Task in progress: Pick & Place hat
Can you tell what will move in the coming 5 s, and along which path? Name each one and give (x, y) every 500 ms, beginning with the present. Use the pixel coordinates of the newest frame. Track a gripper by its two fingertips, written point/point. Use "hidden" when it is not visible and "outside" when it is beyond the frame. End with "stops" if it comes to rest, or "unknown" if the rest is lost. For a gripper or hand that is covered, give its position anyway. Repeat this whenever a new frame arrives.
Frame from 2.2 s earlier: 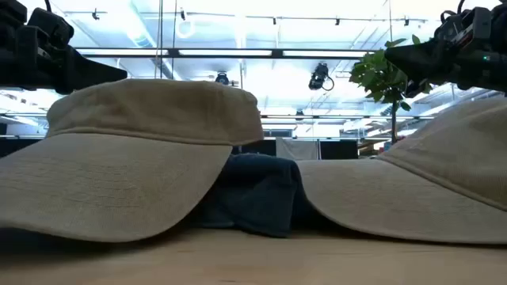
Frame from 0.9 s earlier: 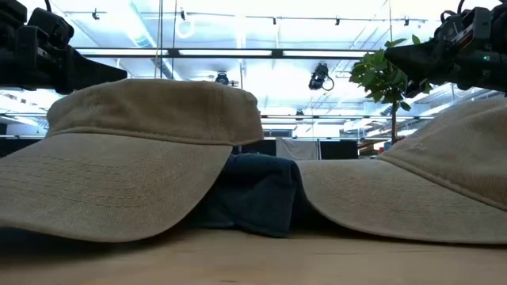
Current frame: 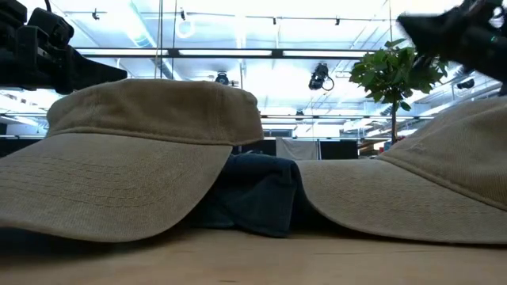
robot's right gripper: (398, 15)/(397, 18) outside outside outside outside outside outside outside/(228, 17) (183, 19)/(191, 63) (155, 67)/(171, 111) (154, 101)/(174, 146)

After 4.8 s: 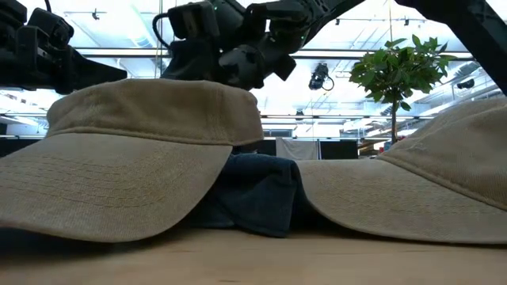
tan visor: (125, 157) (125, 159) (125, 159) (125, 159) (121, 161) (116, 162) (116, 162) (116, 162) (111, 155) (99, 141) (98, 118)
blue denim hat: (212, 194) (212, 194) (212, 194) (212, 194) (228, 194) (242, 195) (242, 195) (242, 195) (253, 189) (249, 193) (249, 193)
tan baseball cap: (440, 176) (440, 176) (440, 176) (440, 176) (451, 178) (459, 180) stops
robot's right gripper: (153, 99)/(173, 142) (159, 97)/(177, 141) (146, 90)/(164, 131) (155, 106)/(174, 146) (169, 131)/(190, 169) (162, 99)/(177, 151) (150, 98)/(165, 143) (155, 103)/(167, 146) (130, 105)/(141, 155) (134, 113)/(136, 132) (139, 27)/(138, 27)

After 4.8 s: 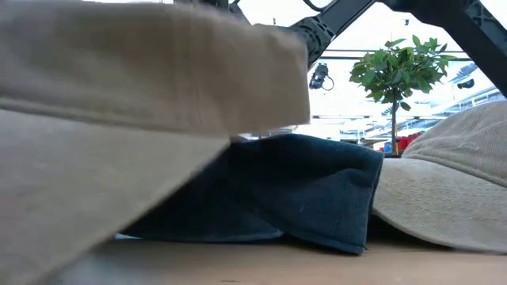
tan visor: (92, 135) (107, 93) (149, 54) (192, 46) (237, 78) (262, 107) (281, 134) (300, 154) (307, 158) (306, 159) hidden
robot's right gripper: (134, 101)/(134, 103) outside outside outside (243, 32)/(243, 32) (266, 75)/(266, 75) (297, 130)/(297, 130) (318, 142)/(318, 142) (316, 146)/(316, 146) (311, 158)/(311, 158) (313, 158)/(313, 158)

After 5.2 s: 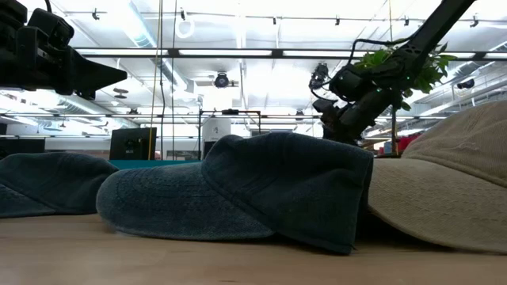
robot's right gripper: (314, 160)/(314, 160) (299, 140)/(304, 148) (307, 133)/(315, 145) (300, 125)/(302, 129) (297, 154)/(297, 155) (285, 174)/(285, 174) (282, 135)/(282, 135) (305, 91)/(306, 92) (351, 39)/(353, 41) (423, 35)/(437, 59) (457, 56)/(494, 117)

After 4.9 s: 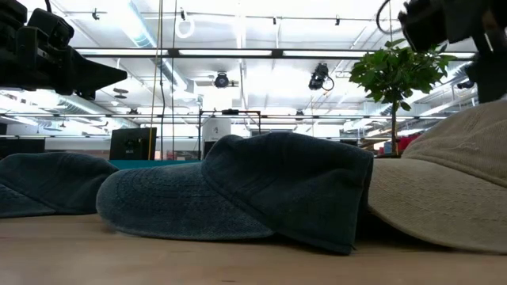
tan baseball cap: (463, 180) (463, 181) (447, 155) (406, 87) (376, 81) (347, 91) (318, 101) (315, 125) hidden hidden hidden
robot's right gripper: (453, 46)/(486, 105) (487, 113)/outside outside (398, 44)/(399, 46) (349, 52)/(349, 53) (330, 73)/(330, 73) (314, 79)/(314, 79) (307, 103)/(307, 103) (299, 131)/(299, 131) (302, 154)/(303, 155) (307, 169)/(307, 169)

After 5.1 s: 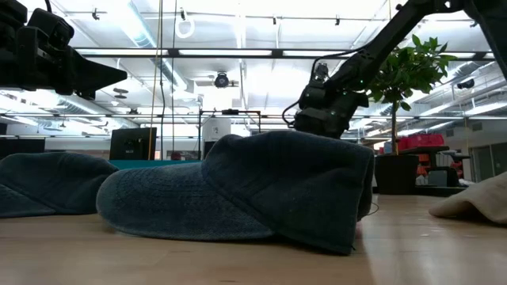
robot's right gripper: (305, 170)/(306, 171) (298, 157)/(301, 163) (304, 134)/(312, 146) (317, 116)/(320, 124) (322, 132)/(322, 132) (324, 159)/(324, 159) (331, 167)/(331, 167) (304, 135)/(304, 135) (308, 180)/(308, 180) (300, 153)/(300, 153) (287, 172)/(287, 172)

